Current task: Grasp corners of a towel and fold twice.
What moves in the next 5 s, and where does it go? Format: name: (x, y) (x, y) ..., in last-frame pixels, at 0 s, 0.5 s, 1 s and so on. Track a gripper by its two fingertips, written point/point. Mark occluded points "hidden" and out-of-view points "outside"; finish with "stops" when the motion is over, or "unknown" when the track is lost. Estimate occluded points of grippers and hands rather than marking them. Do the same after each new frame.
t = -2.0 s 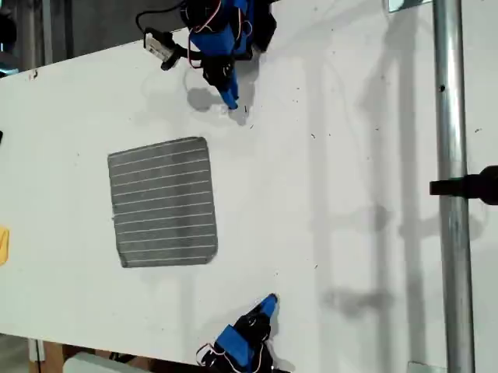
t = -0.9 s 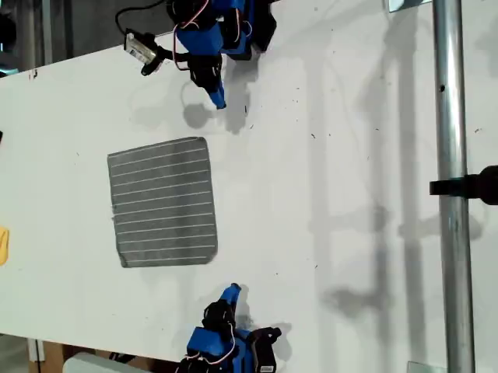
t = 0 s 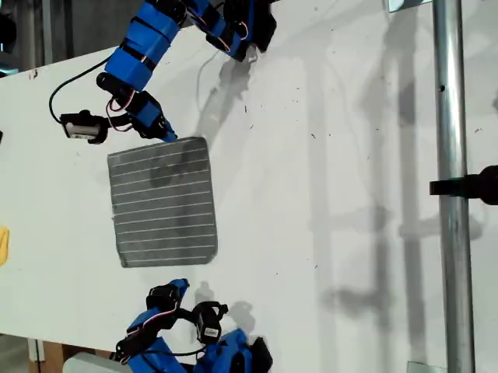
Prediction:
gray striped towel: (163, 204) (163, 204) (163, 204) (163, 204) (163, 204) (165, 200) (165, 199) (166, 200) (170, 198) (210, 202) (196, 207)
robot's left gripper: (183, 274)/(183, 275) (185, 275)/(185, 281) (185, 274)/(186, 280) (191, 265)/(190, 279) (193, 250)/(187, 265) (202, 246)/(197, 260) (207, 247)/(201, 262) (210, 245)/(209, 247) (208, 245)/(208, 246) (242, 264)/(242, 264) (199, 266)/(199, 266)
robot's right gripper: (169, 132)/(170, 133) (179, 132)/(186, 154) (188, 138)/(190, 145) (188, 142)/(188, 142) (189, 143)/(189, 144) (189, 138)/(189, 139) (186, 138)/(186, 138) (185, 139)/(185, 140) (190, 137)/(191, 137) (227, 134)/(227, 135) (180, 140)/(180, 141)

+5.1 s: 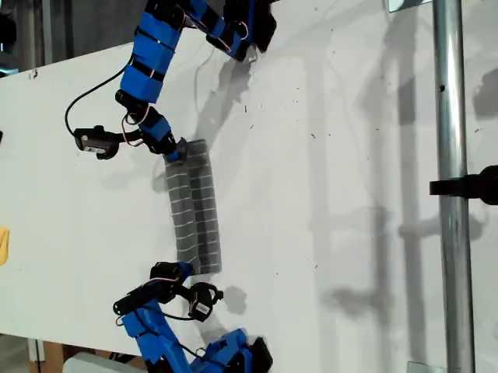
gray striped towel: (194, 207) (190, 207) (191, 204) (193, 201) (192, 199) (192, 199) (192, 199) (195, 205) (199, 159) (203, 158) (202, 166)
robot's left gripper: (192, 267)/(192, 267) (183, 267)/(183, 267) (199, 267)/(198, 274) (196, 287)/(196, 302) (218, 295)/(219, 301) (241, 290)/(241, 290) (247, 289)/(247, 289) stops
robot's right gripper: (174, 142)/(174, 143) (167, 144)/(167, 144) (188, 139)/(189, 141) (184, 133)/(188, 150) (195, 88)/(191, 116) (198, 87)/(190, 115) (189, 115)/(183, 141) (192, 153)/(191, 165) (181, 96)/(181, 97) (188, 160)/(187, 166) (163, 126)/(160, 135)

